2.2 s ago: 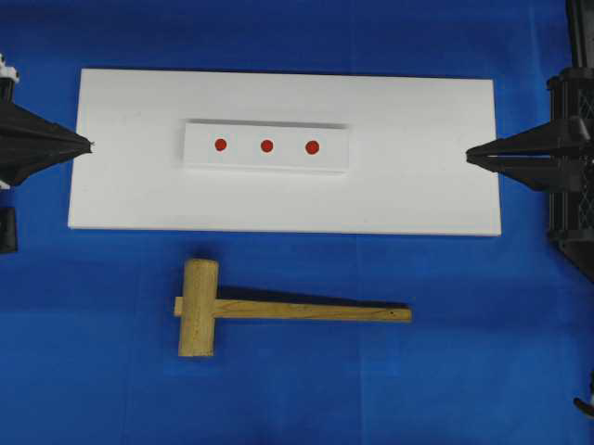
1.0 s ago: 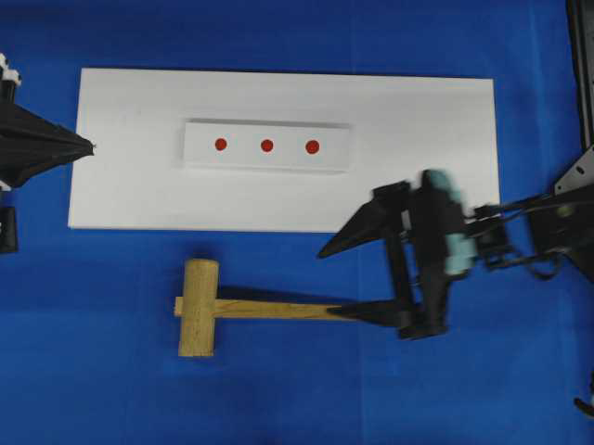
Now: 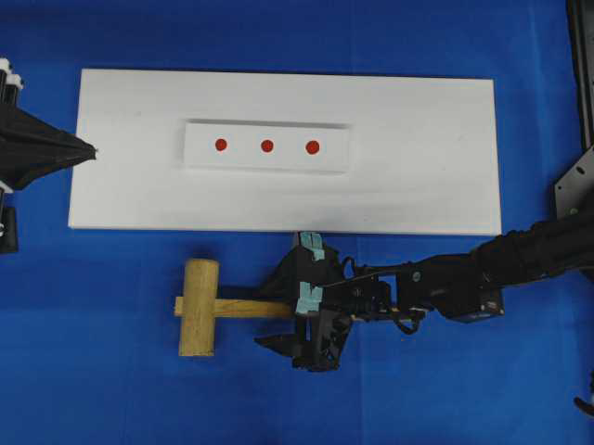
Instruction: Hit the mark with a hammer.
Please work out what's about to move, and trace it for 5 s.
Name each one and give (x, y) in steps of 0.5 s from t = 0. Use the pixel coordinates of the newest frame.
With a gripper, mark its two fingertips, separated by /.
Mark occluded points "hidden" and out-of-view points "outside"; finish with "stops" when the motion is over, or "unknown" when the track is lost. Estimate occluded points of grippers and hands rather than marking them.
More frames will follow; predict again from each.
wooden mallet: (293, 308) (299, 313) (303, 302) (305, 256) (307, 210) (304, 169) (293, 138) stops
robot's left gripper: (91, 146)/(91, 151) (91, 147)/(91, 152) (88, 145)/(87, 150) (88, 146)/(87, 151) (88, 146)/(87, 151) (88, 146)/(87, 151) (88, 146)/(87, 151) (92, 137)/(88, 160) (97, 96)/(88, 162) (152, 93)/(148, 159) (197, 93)/(197, 158)
robot's right gripper: (253, 346)/(263, 291) (261, 322)/(262, 313) (268, 318)/(268, 307) (274, 286)/(274, 275) (267, 189)/(268, 179) (258, 162)/(257, 150) (248, 132)/(247, 122) stops

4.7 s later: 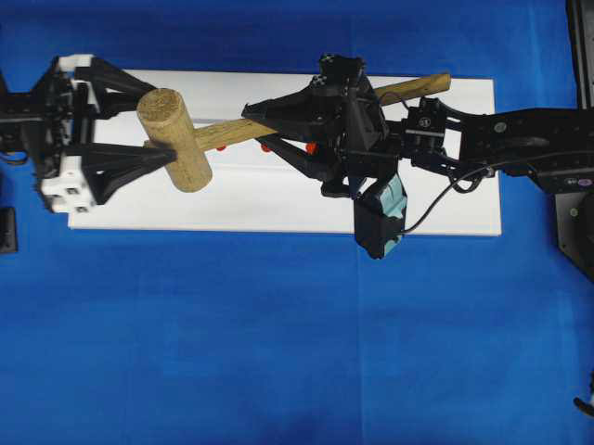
wooden mallet: (294, 133) (295, 135) (294, 138) (289, 144) (286, 148) (285, 150) (284, 151) (284, 153) (312, 132) (328, 124) (328, 118)
robot's left gripper: (177, 93)/(175, 159) (196, 96)/(197, 145) (197, 107)/(198, 140) (194, 112)/(196, 150) (186, 122)/(187, 165) (186, 126)/(186, 169) (187, 130)/(186, 173) (181, 120)/(180, 181) (135, 110)/(134, 183) (100, 115)/(97, 188) (100, 116)/(97, 189)
robot's right gripper: (252, 130)/(250, 119) (252, 129)/(251, 118) (254, 134)/(253, 123) (269, 171)/(263, 99) (275, 190)/(275, 115) (267, 171)/(269, 133) (269, 159)/(269, 153) (269, 159)/(269, 153) (298, 144)/(299, 138) (333, 141)/(334, 135) (309, 136)/(311, 130)

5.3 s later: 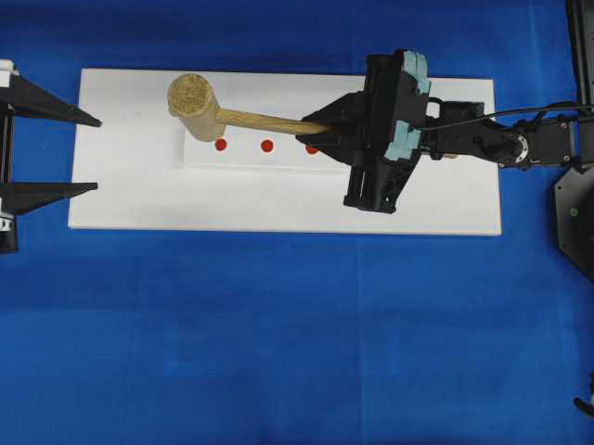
wooden mallet: (314, 118) (312, 128) (313, 138) (332, 122) (379, 112) (395, 114) (411, 116) (417, 134) (414, 151) (407, 134) (372, 139)
robot's right gripper: (300, 135)/(302, 129) (299, 132)/(301, 126) (303, 156)/(305, 151) (324, 132)/(326, 127) (360, 134)/(362, 129) (354, 165)/(356, 160) (384, 140)/(386, 135) (410, 139)/(412, 134) (399, 176)/(401, 171) (408, 148)/(410, 143) (374, 152)/(376, 146)

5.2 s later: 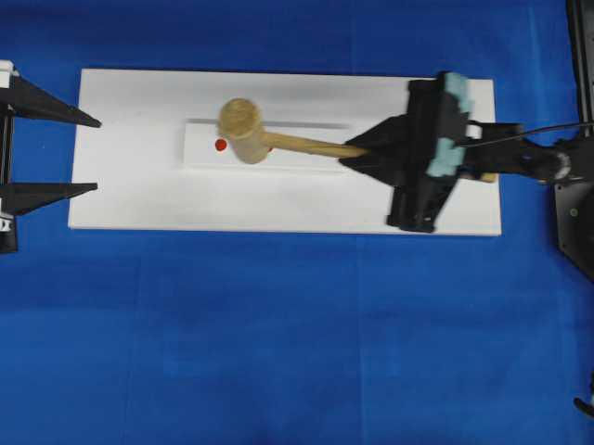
wooden mallet: (357, 141) (322, 149) (315, 150) (315, 151) (314, 153) (314, 156) (312, 160) (302, 168) (294, 179) stops
robot's left gripper: (99, 117)/(96, 189) (100, 117)/(97, 190) (140, 106)/(142, 181) (204, 101)/(209, 176) (222, 103)/(227, 177) (223, 126)/(225, 165) (222, 129)/(224, 168) (207, 134)/(211, 167) (192, 146)/(202, 158) stops
robot's right gripper: (342, 159)/(344, 153) (302, 167)/(303, 162) (302, 168)/(303, 162) (302, 168)/(303, 162) (301, 171)/(302, 165) (302, 177)/(303, 171) (301, 191)/(304, 170) (297, 211)/(305, 142) (295, 208)/(302, 138) (280, 200)/(284, 144) (281, 175)/(281, 165)

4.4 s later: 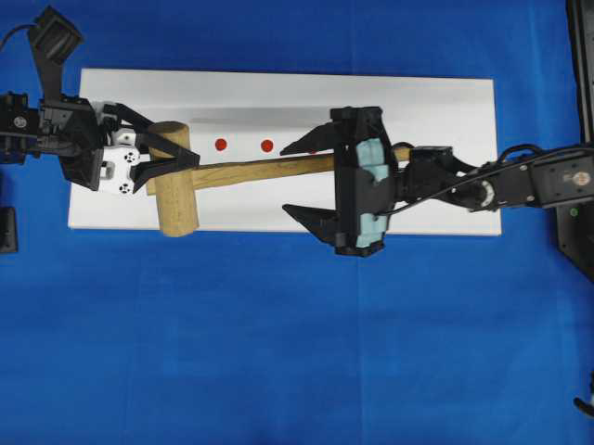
wooden mallet: (294, 179) (294, 181) (294, 184) (306, 180) (325, 173) (345, 166) (348, 177) (333, 252) (302, 296) (286, 314) (289, 317)
robot's left gripper: (192, 146)/(202, 158) (192, 150)/(202, 162) (193, 152)/(203, 165) (190, 147)/(208, 171) (155, 143)/(166, 168) (120, 137)/(125, 174) (118, 124)/(122, 184) (115, 109)/(121, 170) stops
robot's right gripper: (283, 212)/(287, 147) (280, 175)/(281, 164) (281, 176)/(281, 165) (284, 176)/(285, 165) (329, 174)/(330, 163) (349, 172)/(350, 162) (349, 182)/(351, 171) (330, 265)/(331, 255) (292, 306)/(294, 296) (275, 323)/(276, 313) (283, 323)/(284, 313)

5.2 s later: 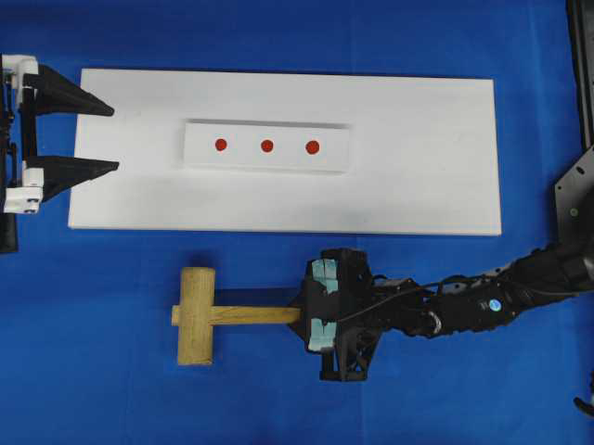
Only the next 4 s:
robot's left gripper: (115, 108)/(121, 170) (115, 108)/(121, 169) (115, 109)/(121, 170) (115, 110)/(121, 171) (110, 106)/(115, 169) (77, 99)/(80, 165) (54, 106)/(55, 176) (57, 117)/(57, 184) (58, 119)/(58, 184)
robot's right gripper: (289, 322)/(290, 312) (291, 332)/(295, 305) (296, 338)/(303, 283) (297, 303)/(306, 245) (315, 184)/(330, 127) (420, 162)/(431, 101) (470, 178)/(478, 120) (484, 193)/(488, 140) (484, 191)/(489, 139)

